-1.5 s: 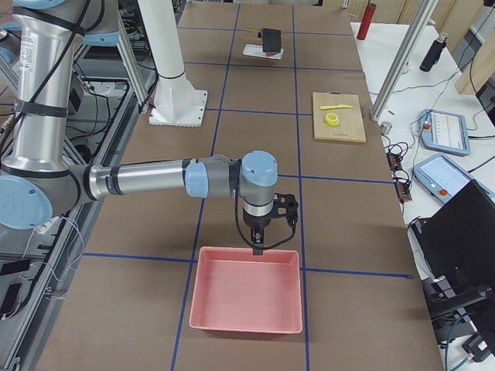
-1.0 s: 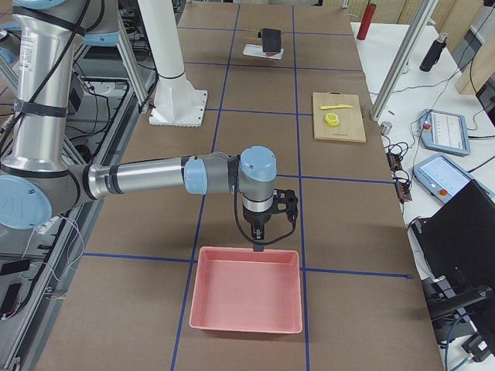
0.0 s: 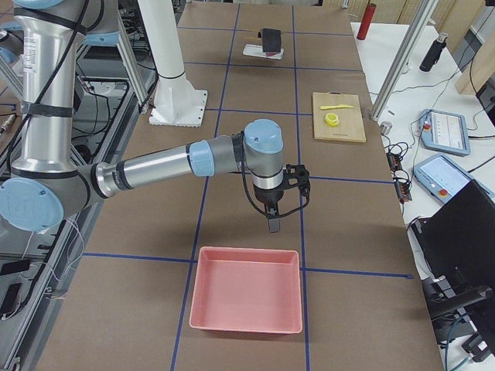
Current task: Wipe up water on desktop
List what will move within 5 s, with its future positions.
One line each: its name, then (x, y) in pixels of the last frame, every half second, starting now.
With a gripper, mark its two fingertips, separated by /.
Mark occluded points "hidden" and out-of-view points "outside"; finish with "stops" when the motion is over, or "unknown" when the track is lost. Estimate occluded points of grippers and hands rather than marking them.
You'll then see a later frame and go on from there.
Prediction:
robot's left gripper: outside outside outside outside/(281, 5) (277, 16)/(275, 20) (274, 23)/(271, 27) (273, 28)/(272, 30) (273, 30)/(271, 31) stops
robot's right gripper: (270, 206)/(274, 230) (271, 198)/(276, 223) (269, 198)/(275, 222) (270, 186)/(274, 209) (270, 180)/(272, 202) stops

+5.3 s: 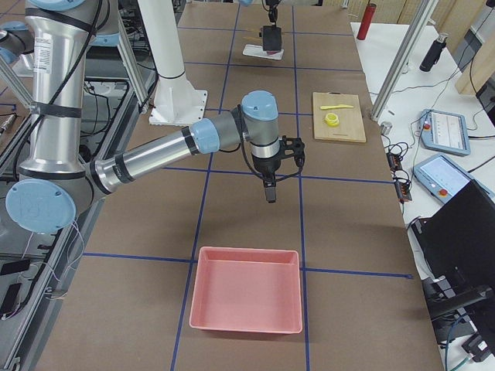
gray and pink cloth: (271, 39) (280, 35) (286, 35) (284, 46) (275, 52) (266, 58) (260, 65) (257, 70) stops
robot's left gripper: (274, 31)/(274, 31) (281, 25)/(280, 25) (289, 25)/(289, 25) (285, 39)/(285, 39) (272, 54)/(272, 54) (261, 58)/(260, 57) (256, 56)/(256, 56) (254, 55)/(254, 55) (253, 58)/(252, 58) stops
robot's right gripper: (270, 179)/(272, 201) (275, 170)/(280, 192) (281, 149)/(292, 167) (279, 120)/(296, 132) (268, 101)/(288, 107) (258, 93)/(278, 96) (254, 90)/(273, 91) (251, 89)/(270, 89) (251, 89)/(267, 89) (257, 90)/(263, 90) (259, 92)/(260, 92)

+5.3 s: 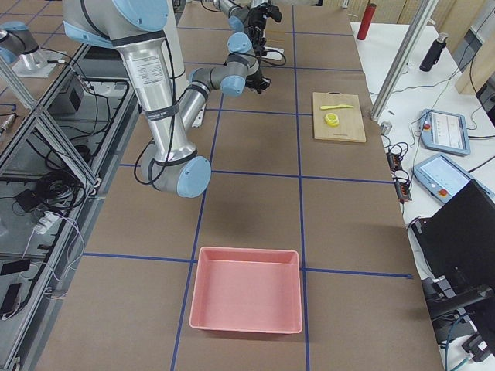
gray and pink cloth: (256, 74) (264, 90) (275, 104) (288, 117) (289, 133) (290, 133) (281, 136) (267, 142) (254, 145) (250, 141) (247, 137)
robot's left gripper: (253, 59)/(251, 58) (268, 54)/(257, 48) (293, 38)/(284, 35) (310, 23)/(304, 25) (313, 2)/(308, 8) outside outside outside stops
robot's right gripper: (260, 92)/(260, 92) (266, 95)/(266, 95) (280, 95)/(280, 96) (291, 109)/(292, 109) (293, 119)/(293, 119) (292, 120)/(293, 120) (291, 120)/(291, 120) (273, 125)/(274, 125) (247, 140)/(248, 141) (234, 150)/(234, 151) (236, 130)/(236, 130)

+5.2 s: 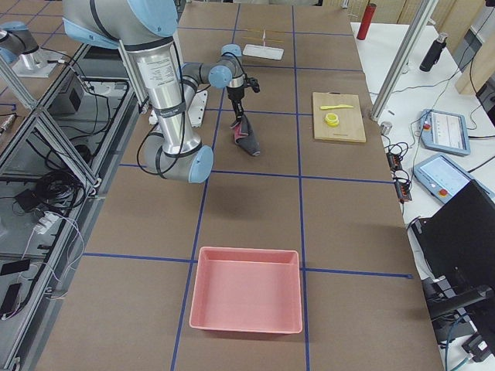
gray and pink cloth: (245, 135) (244, 119) (243, 111) (236, 132) (227, 163) (227, 154) (229, 123) (232, 106) (227, 126) (223, 146) (221, 160)
robot's right gripper: (239, 120)/(239, 121) (237, 93)/(237, 93) (234, 111)/(234, 111) (223, 142)/(223, 142) (213, 178)/(213, 178) (223, 150)/(223, 150) (224, 108)/(224, 109) (229, 87)/(229, 87) (229, 108)/(229, 108) (221, 138)/(221, 139) (220, 157)/(220, 157)

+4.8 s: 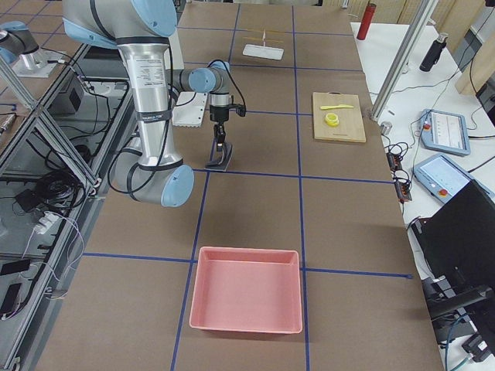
gray and pink cloth: (220, 157) (222, 164) (249, 161) (278, 157) (257, 198) (231, 244) (216, 274) (219, 281) (222, 288) (224, 293) (224, 293)
robot's right gripper: (219, 152)/(219, 152) (224, 152)/(225, 152) (252, 122)/(252, 122) (274, 139)/(275, 140) (254, 193)/(254, 193) (203, 242)/(203, 243) (205, 267)/(206, 267) (212, 277)/(212, 277) (221, 264)/(224, 280) (243, 246)/(239, 276) (257, 239)/(255, 266)

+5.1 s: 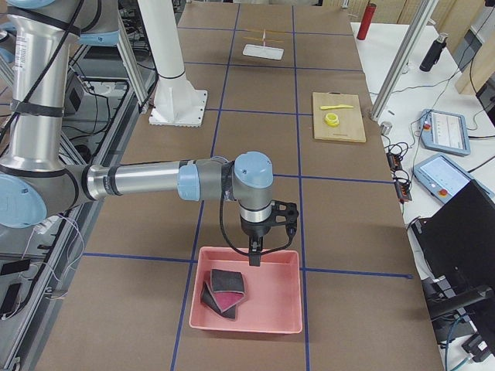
robot's right gripper: (258, 237)/(256, 264) (259, 227)/(255, 253) (260, 224)/(257, 250) (261, 223)/(257, 249) (259, 224)/(256, 250) (260, 223)/(256, 249) (260, 221)/(257, 247) stops

